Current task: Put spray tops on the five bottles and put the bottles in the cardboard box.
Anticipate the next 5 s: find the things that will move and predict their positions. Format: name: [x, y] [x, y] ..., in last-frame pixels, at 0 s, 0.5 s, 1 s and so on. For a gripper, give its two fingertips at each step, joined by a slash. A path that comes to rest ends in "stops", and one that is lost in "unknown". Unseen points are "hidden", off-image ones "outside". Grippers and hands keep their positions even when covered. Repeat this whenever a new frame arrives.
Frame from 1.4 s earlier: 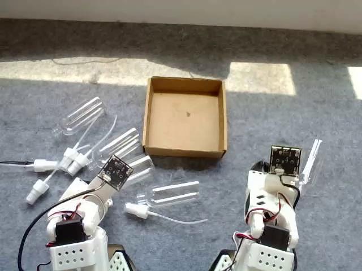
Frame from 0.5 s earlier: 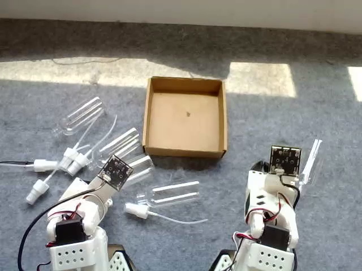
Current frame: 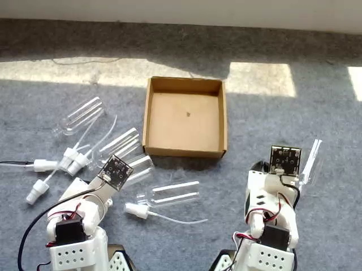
right gripper: [264, 163]/[269, 164] [264, 163]/[269, 164] [264, 163]/[269, 164] [264, 163]/[269, 164] [264, 163]/[269, 164] [264, 163]/[269, 164] [264, 163]/[269, 164] [267, 166]/[273, 167] [287, 179]/[292, 179] [312, 169]/[317, 168] [324, 160]/[330, 155]

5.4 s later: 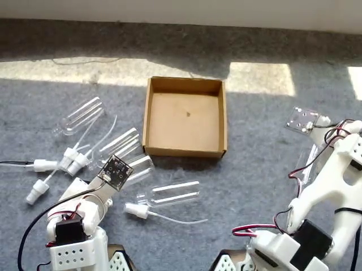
clear plastic bottle: [309, 165] [309, 165] [309, 165] [307, 166] hidden hidden [294, 161] [294, 161] [295, 162] [301, 162] hidden
right gripper: [322, 163]/[327, 156] [326, 170]/[330, 164] [328, 176]/[333, 171] [309, 178]/[315, 174] [284, 172]/[290, 168] [286, 161]/[291, 155] [293, 153]/[297, 143] [294, 155]/[296, 145] [294, 158]/[297, 147] [296, 163]/[300, 150] [295, 165]/[304, 153]

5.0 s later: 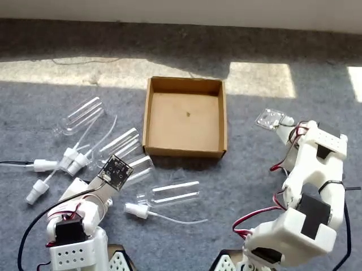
right gripper: [295, 165]/[304, 153] [286, 161]/[301, 156] [285, 152]/[302, 148] [284, 149]/[303, 145] [282, 165]/[302, 159] [280, 181]/[301, 173] [277, 191]/[300, 183] [274, 180]/[300, 178] [273, 170]/[301, 171] [272, 170]/[299, 172] [273, 168]/[297, 169]

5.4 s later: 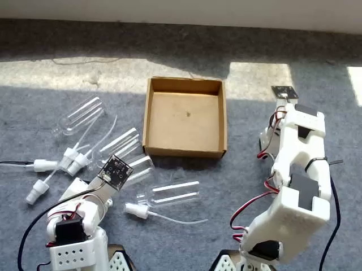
clear plastic bottle: hidden hidden [291, 169] [288, 173] [282, 178] [280, 177] [280, 177] [280, 177] [279, 178] stops
white spray top with tube: [155, 214] [155, 214] [155, 214] [155, 214] [155, 214] [155, 214] [155, 214] [141, 202] [95, 180] [14, 147] hidden
left gripper: [90, 182]/[95, 186] [90, 182]/[95, 186] [77, 169]/[82, 172] [56, 163]/[62, 165] [36, 168]/[43, 169] [120, 184]/[117, 199] [135, 201]/[134, 222] [122, 194]/[121, 210] [78, 181]/[82, 192] [0, 160]/[11, 166] [19, 151]/[33, 152]
right gripper: [270, 165]/[293, 165] [276, 154]/[299, 155] [281, 148]/[305, 150] [278, 153]/[302, 154] [271, 160]/[295, 159] [269, 159]/[293, 158] [269, 159]/[293, 158] [269, 159]/[293, 158] [268, 160]/[292, 159] [266, 163]/[291, 161] [266, 163]/[291, 161]

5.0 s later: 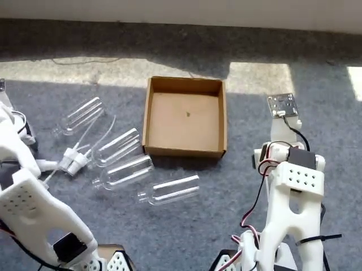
white spray top with tube: hidden hidden [20, 125] [20, 126] [11, 133] hidden hidden [23, 131] [23, 130] [23, 129] [23, 125]
clear plastic bottle: [80, 117] [80, 117] [80, 117] [80, 117] [80, 117] [80, 117] [84, 110] stops
black zip tie: [10, 163] [10, 163] [10, 163] [10, 163] [10, 163] [36, 146] [47, 135] [42, 133] [50, 138] stops
left gripper: [19, 151]/[33, 152] [21, 146]/[34, 150] [24, 140]/[35, 148] [21, 138]/[33, 144] [11, 148]/[24, 151] [30, 148]/[42, 157] [39, 139]/[51, 143] [33, 125]/[41, 136] [34, 125]/[41, 137] [34, 123]/[42, 137] [33, 119]/[40, 132]
right gripper: [266, 163]/[291, 161] [266, 163]/[291, 161] [266, 163]/[291, 161] [266, 163]/[291, 161] [266, 163]/[291, 161] [266, 165]/[290, 163] [266, 165]/[290, 163] [266, 165]/[290, 163] [265, 165]/[289, 163] [260, 167]/[284, 164] [260, 167]/[284, 164]

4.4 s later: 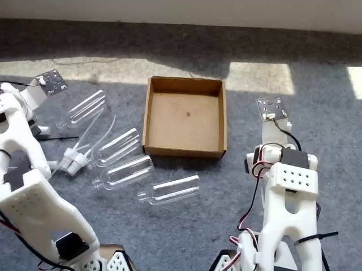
clear plastic bottle: [273, 183] [273, 183] [273, 183] hidden [227, 145] [222, 146] [213, 148] [206, 149] stops
white spray top with tube: [23, 129] [23, 126] [24, 122] [16, 107] [65, 96] [130, 90] [177, 82] [214, 78] [212, 86] [209, 94] [206, 104]
left gripper: [34, 124]/[42, 138] [33, 120]/[40, 133] [32, 115]/[39, 127] [19, 97]/[29, 108] [65, 79]/[84, 88] [130, 69]/[154, 77] [178, 60]/[202, 69] [216, 55]/[240, 64] [213, 64]/[235, 73] [209, 74]/[231, 82] [205, 85]/[226, 93]
right gripper: [260, 167]/[284, 164] [260, 167]/[284, 164] [259, 167]/[284, 164] [248, 161]/[273, 158] [220, 139]/[248, 135] [202, 133]/[230, 125] [195, 143]/[221, 128] [189, 151]/[214, 131] stops

